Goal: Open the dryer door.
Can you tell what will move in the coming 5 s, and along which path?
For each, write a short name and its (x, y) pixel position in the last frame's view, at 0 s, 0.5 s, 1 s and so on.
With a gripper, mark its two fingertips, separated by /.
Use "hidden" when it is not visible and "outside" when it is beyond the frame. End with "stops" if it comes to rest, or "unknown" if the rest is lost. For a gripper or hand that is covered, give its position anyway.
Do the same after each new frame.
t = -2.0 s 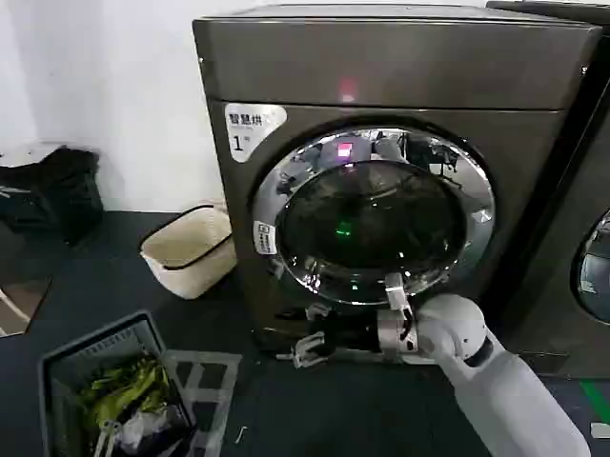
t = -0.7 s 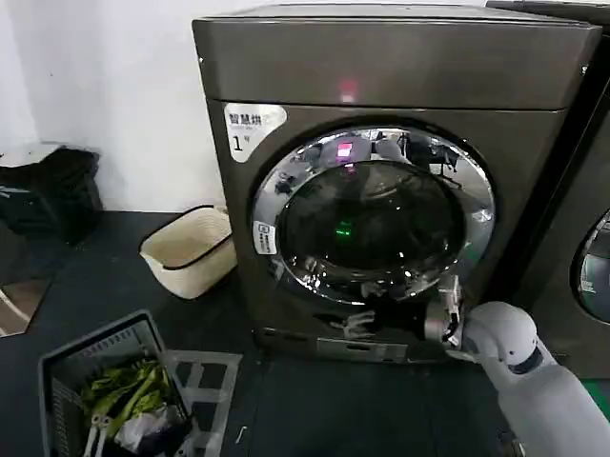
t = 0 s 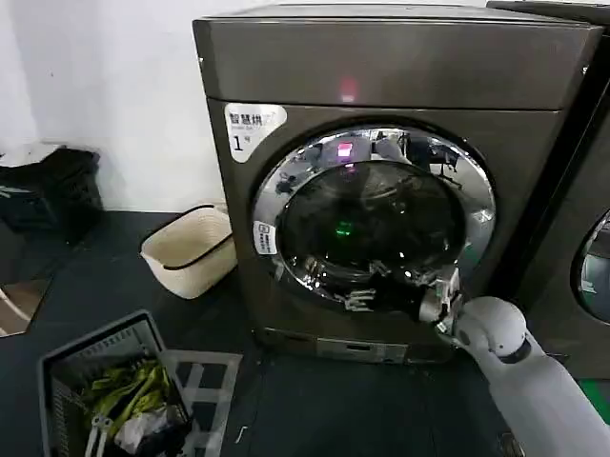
left gripper: (132, 392)/(193, 428) (132, 393)/(193, 429) (132, 394)/(193, 429) (132, 394)/(193, 429) (132, 394)/(193, 429) (132, 394)/(193, 429) (131, 394)/(192, 429) (129, 394)/(190, 429) (127, 394)/(188, 429) (125, 392)/(185, 428) (103, 380)/(165, 412)
right gripper: (339, 268)/(320, 287) (330, 258)/(308, 276) (320, 250)/(295, 269) (307, 245)/(282, 265) (299, 242)/(273, 263) (291, 241)/(264, 262) (281, 240)/(256, 261) (273, 239)/(249, 260) (270, 240)/(245, 260) (269, 248)/(245, 272) (269, 264)/(248, 295)

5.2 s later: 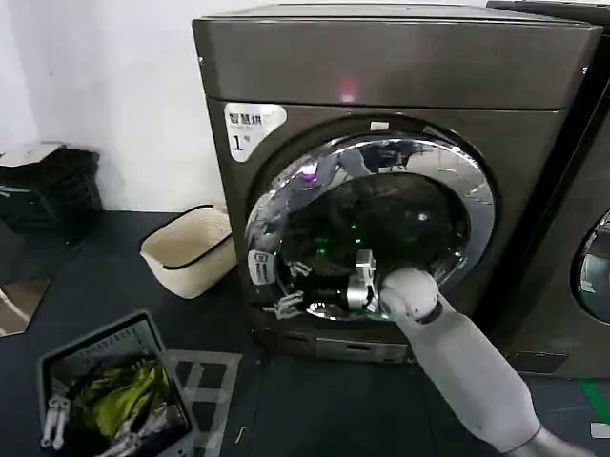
round chrome-rimmed dryer door: (370, 228) (369, 239) (372, 254) (380, 268) (389, 281) (393, 284) (412, 298) (450, 311) (493, 322) (536, 326) (567, 322)
left gripper: (90, 373)/(152, 402) (81, 326)/(139, 369) (103, 287)/(150, 325) (155, 263)/(197, 304) (212, 244)/(244, 288) (280, 254)/(296, 306) (323, 270)/(347, 321) (364, 283)/(389, 329) (408, 293)/(432, 338) (459, 297)/(483, 355) (500, 306)/(528, 360)
right gripper: (269, 271)/(249, 305) (270, 289)/(254, 335) (277, 314)/(268, 368) (297, 343)/(286, 400) (319, 367)/(307, 426) (357, 336)/(361, 393) (420, 325)/(415, 371) outside outside outside outside

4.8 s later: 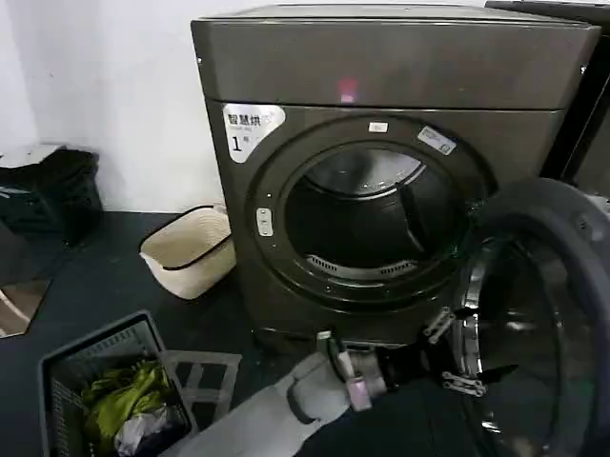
round chrome-rimmed dryer door: (559, 325) (579, 317) (588, 308) (587, 295) (585, 290) stops
left gripper: (484, 310)/(518, 366) (524, 299)/(543, 350) (546, 285)/(559, 337) (543, 269)/(549, 316) (542, 272)/(551, 320) (556, 281)/(568, 336) (456, 271)/(486, 308) (347, 281)/(383, 304) (242, 313)/(268, 332) (162, 353)/(175, 386) (145, 360)/(122, 403)

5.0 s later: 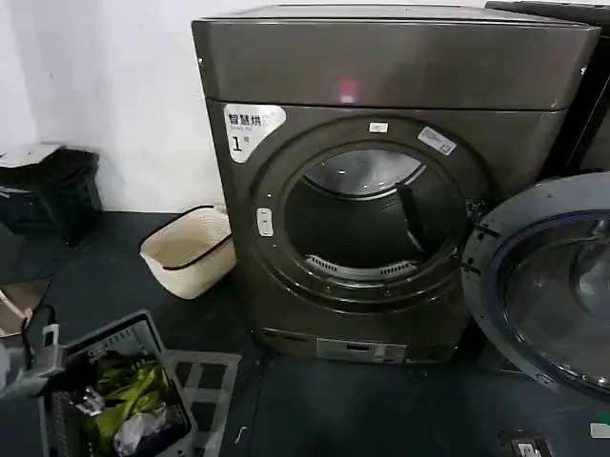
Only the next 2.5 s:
left gripper: (145, 360)/(122, 403) (111, 353)/(81, 398) (132, 337)/(107, 379) (143, 351)/(115, 388) (137, 358)/(111, 393) (134, 356)/(104, 396)

